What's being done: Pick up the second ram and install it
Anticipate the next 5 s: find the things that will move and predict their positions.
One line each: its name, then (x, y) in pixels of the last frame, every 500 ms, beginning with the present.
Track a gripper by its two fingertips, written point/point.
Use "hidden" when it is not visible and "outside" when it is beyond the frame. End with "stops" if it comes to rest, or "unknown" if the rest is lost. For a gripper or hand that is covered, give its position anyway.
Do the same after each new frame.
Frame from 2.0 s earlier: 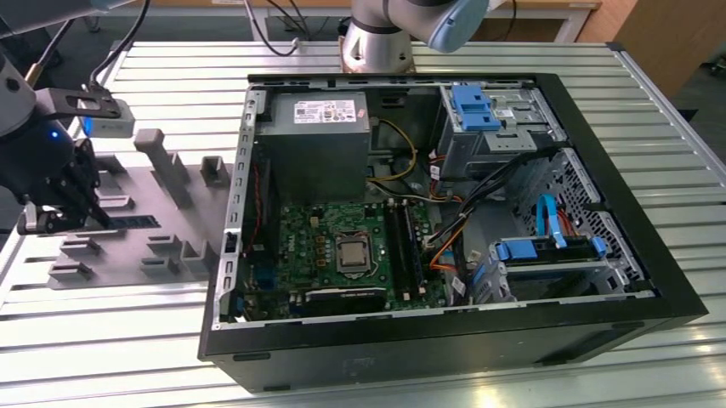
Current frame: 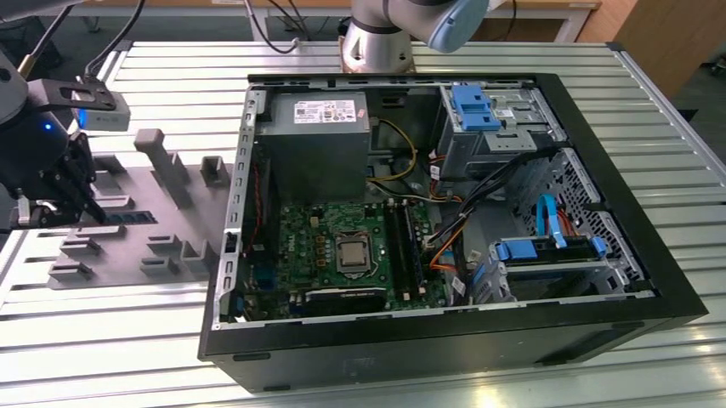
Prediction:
RAM stick: (96, 220) (95, 218) (93, 216) (91, 214) (90, 212) (88, 210) (86, 208) (84, 206) (82, 204) (80, 201) (79, 199)
gripper: (98, 221)/(97, 224) (96, 220)/(95, 222) (95, 218)/(94, 221) (93, 216)/(92, 219) (91, 214)/(90, 217) (89, 211)/(88, 214) (87, 209)/(86, 212) (86, 208)/(84, 211) (84, 206)/(83, 209) (82, 203)/(80, 206) (80, 201)/(78, 204)

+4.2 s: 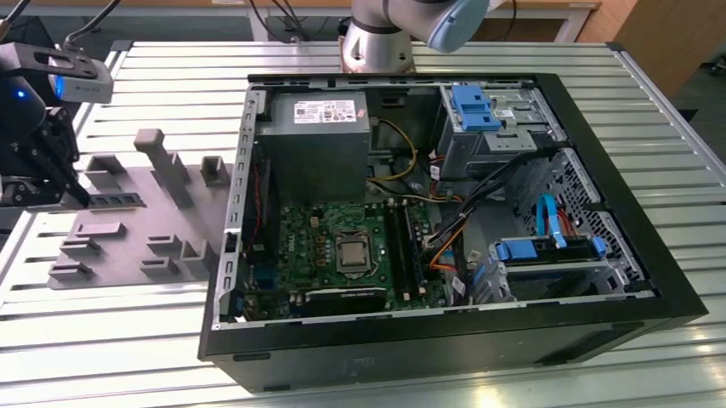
RAM stick: (82, 203) (80, 200) (78, 198) (76, 195) (74, 193) (72, 191) (69, 188) (67, 185) (65, 182) (63, 180) (60, 178)
gripper: (83, 205)/(82, 207) (81, 202)/(80, 205) (79, 200)/(78, 203) (77, 198)/(75, 201) (74, 195)/(73, 198) (72, 193)/(71, 196) (70, 191)/(69, 194) (68, 188)/(67, 191) (66, 186)/(65, 189) (64, 184)/(63, 187) (62, 182)/(61, 185)

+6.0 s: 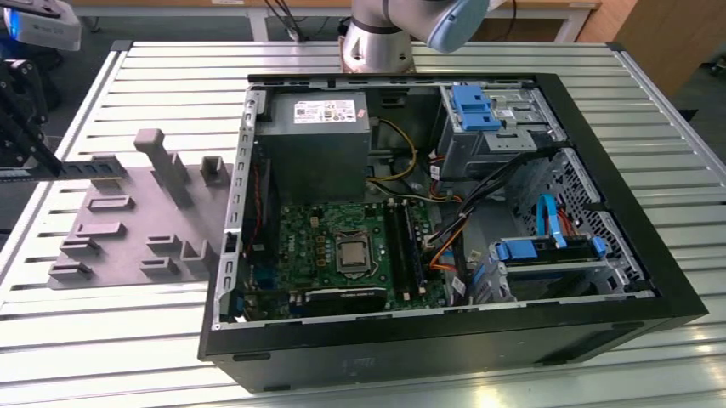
RAM stick: (54, 171) (51, 168) (47, 164) (43, 160) (40, 156) (35, 152) (32, 148) (30, 145) (27, 144) (23, 137) (17, 131)
gripper: (56, 175)/(55, 178) (53, 171)/(51, 174) (49, 168)/(48, 171) (46, 164)/(44, 167) (43, 160)/(41, 163) (39, 156)/(37, 160) (35, 152)/(34, 156) (33, 149)/(31, 152) (32, 149)/(30, 152) (28, 144)/(26, 147) (19, 134)/(17, 138)

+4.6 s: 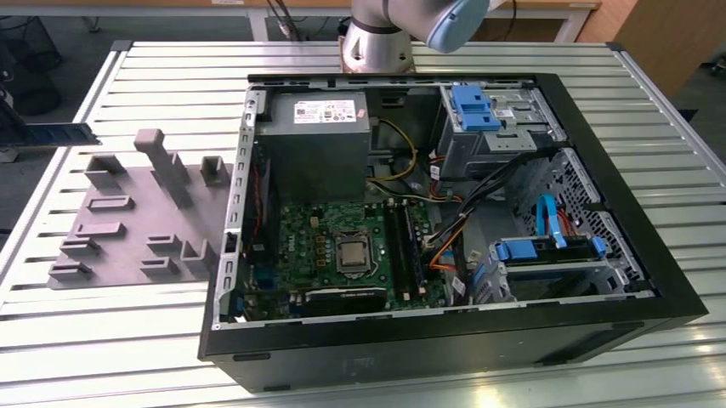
RAM stick: (22, 136) (16, 130) (14, 126) (16, 126) (19, 126) (21, 126) (24, 126) (28, 126) (32, 126) (36, 126) (41, 126)
gripper: (26, 142)/(24, 145) (18, 133)/(16, 136) (17, 132)/(15, 136) (18, 132)/(16, 135) (22, 132)/(20, 136) (26, 132)/(24, 135) (30, 132)/(28, 135) (33, 132)/(32, 135) (37, 132)/(35, 135) (41, 132)/(39, 135) (46, 132)/(45, 135)

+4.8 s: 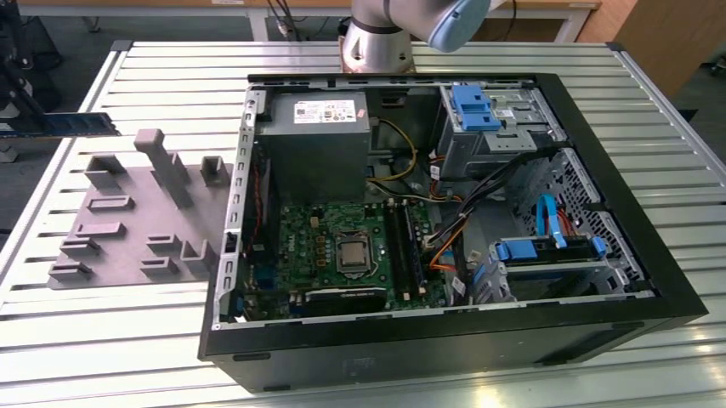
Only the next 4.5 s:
RAM stick: (39, 126) (44, 125) (50, 125) (54, 125) (57, 125) (61, 125) (64, 125) (68, 125) (71, 125) (75, 125)
gripper: (43, 132)/(41, 135) (51, 132)/(49, 135) (55, 132)/(53, 135) (59, 132)/(57, 135) (63, 132)/(61, 135) (67, 132)/(65, 135) (70, 132)/(69, 135) (74, 132)/(72, 135) (78, 131)/(76, 135) (83, 131)/(82, 135)

